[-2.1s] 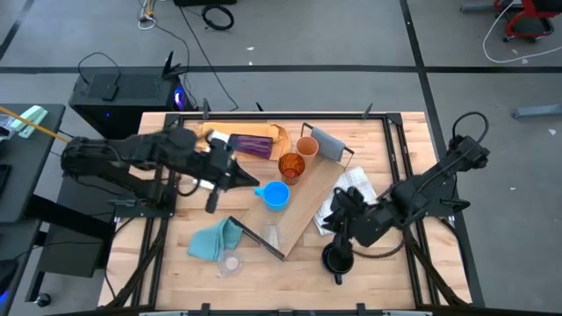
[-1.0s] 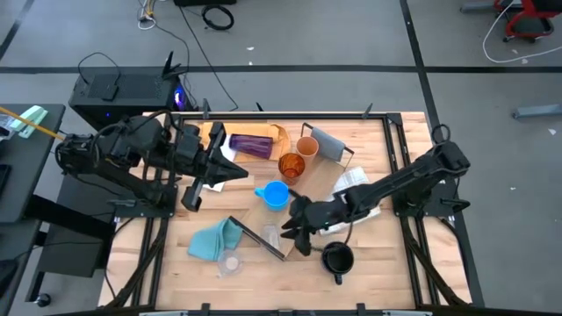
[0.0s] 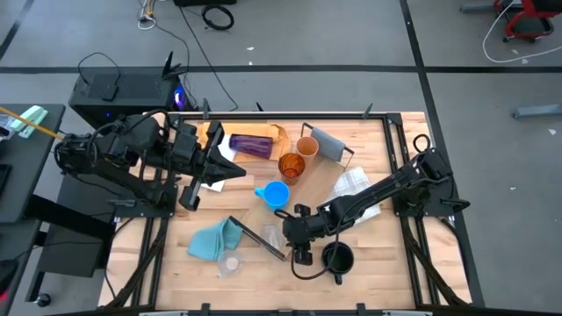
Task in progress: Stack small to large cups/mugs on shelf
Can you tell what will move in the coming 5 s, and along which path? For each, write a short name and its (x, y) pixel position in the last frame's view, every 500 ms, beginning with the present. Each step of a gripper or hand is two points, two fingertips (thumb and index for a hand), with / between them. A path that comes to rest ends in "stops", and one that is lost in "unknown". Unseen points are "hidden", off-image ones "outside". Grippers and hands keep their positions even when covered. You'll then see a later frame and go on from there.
small clear glass: (271, 235) (271, 235) (270, 235) (270, 235) (270, 235) (271, 235) (270, 236) (267, 241) (261, 245) (251, 260) (263, 261)
robot's right gripper: (286, 246)/(286, 237) (286, 248)/(286, 240) (282, 250)/(283, 242) (281, 251)/(282, 243) (282, 247)/(283, 239) (280, 243)/(282, 235) (280, 244)/(282, 236) (281, 241)/(282, 237) (284, 238)/(285, 238) (286, 238)/(286, 237) (294, 223)/(295, 220)

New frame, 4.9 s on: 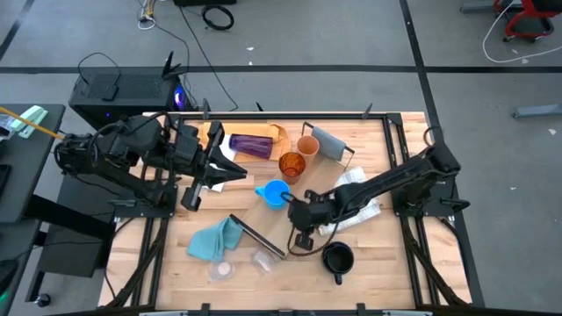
robot's left gripper: (247, 172)/(246, 176) (246, 184)/(244, 187) (238, 229)/(236, 235) (222, 243)/(224, 248) (209, 250)/(213, 253) (212, 265)/(218, 269) (215, 263)/(224, 272) (207, 255)/(215, 264) (207, 256)/(215, 264) stops
robot's right gripper: (292, 226)/(293, 224) (304, 234)/(304, 230) (328, 276)/(327, 267) (329, 274)/(328, 266) (328, 273)/(328, 265) (328, 272)/(327, 264) stops

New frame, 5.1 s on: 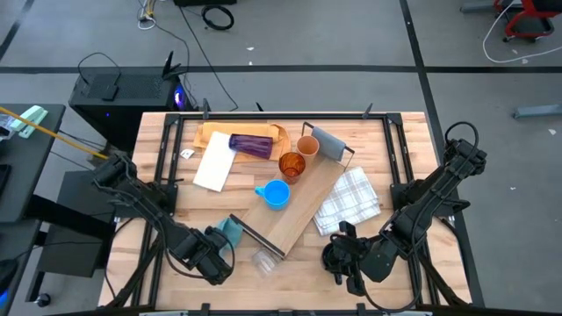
clear plastic measuring cup: hidden hidden hidden (222, 265) (229, 240) (242, 207) (246, 208) (251, 208) (253, 211) (254, 213) (256, 216)
robot's left gripper: (209, 258)/(216, 266) (209, 259)/(215, 265) (213, 262)/(213, 263) (212, 258)/(212, 258) (215, 229)/(215, 229) (236, 187)/(236, 187) (247, 191)/(247, 192) (252, 196)/(252, 197) (252, 199)/(252, 200) (253, 204)/(254, 204) (256, 205)/(256, 206)

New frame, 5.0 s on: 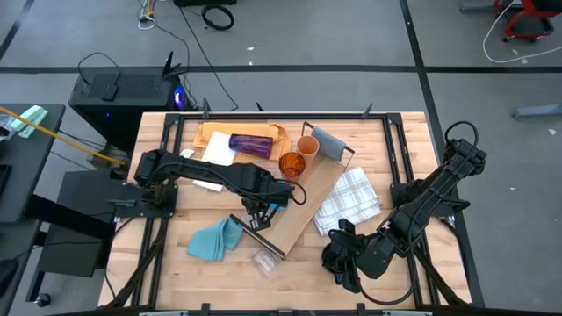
robot's left gripper: (256, 205)/(256, 206) (251, 210)/(251, 211) (252, 207)/(252, 208) (251, 205)/(253, 211) (249, 200)/(252, 210) (256, 195)/(259, 206) (269, 159)/(273, 172) (241, 128)/(246, 140) (220, 103)/(223, 117) (236, 121)/(236, 133) (246, 125)/(242, 137)
robot's right gripper: (323, 266)/(323, 258) (323, 266)/(323, 258) (323, 266)/(323, 258) (323, 266)/(323, 258) (323, 266)/(323, 258) (323, 266)/(323, 258) (318, 256)/(318, 249) (292, 189)/(293, 182) (296, 158)/(296, 150) (297, 162)/(298, 154) (303, 175)/(303, 167)

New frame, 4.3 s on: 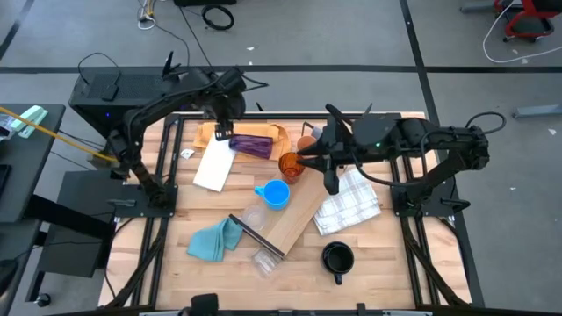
human hand: outside outside outside (250, 312)/(220, 302) outside outside (243, 312)/(212, 305) (248, 304)/(208, 302) (251, 306)/(212, 303) (252, 310)/(218, 301) (251, 310)/(219, 302)
robot's left gripper: (227, 117)/(229, 129) (245, 125)/(241, 137) (246, 129)/(243, 144) (249, 126)/(247, 146) (254, 128)/(253, 147) (245, 124)/(245, 144) (246, 124)/(247, 144) (239, 125)/(240, 144) (242, 134)/(241, 152) (247, 136)/(246, 154) (247, 135)/(246, 152)
robot's right gripper: (296, 161)/(297, 153) (301, 170)/(301, 162) (304, 177)/(304, 169) stops

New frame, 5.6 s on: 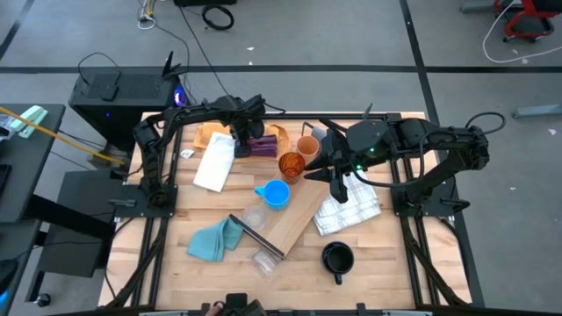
tall purple tumbler: (256, 146) (256, 146) (256, 146) (258, 145) (258, 145) (262, 140) (270, 119) (283, 98) (304, 89) (333, 100) (353, 134)
human hand: (252, 310)/(220, 305) (251, 312)/(218, 310) (251, 312)/(218, 308) (249, 307)/(223, 297) (250, 307)/(223, 298) (251, 306)/(225, 297) (250, 301)/(225, 289) (248, 298)/(224, 284) outside outside outside
robot's left gripper: (247, 141)/(247, 154) (247, 143)/(246, 152) (246, 144)/(246, 152) (246, 137)/(248, 153) (247, 139)/(248, 153) (248, 135)/(250, 150) (256, 114)/(259, 129) (262, 91)/(267, 108) (283, 87)/(288, 103) (315, 105)/(318, 124) (335, 135)/(339, 157)
robot's right gripper: (304, 177)/(304, 169) (304, 176)/(304, 169) (304, 175)/(304, 168) (304, 175)/(304, 168) (303, 171)/(304, 164) (303, 171)/(304, 164) (305, 172)/(305, 165) (313, 171)/(314, 164) (351, 135)/(353, 129) (371, 120)/(373, 114) (380, 115)/(382, 109)

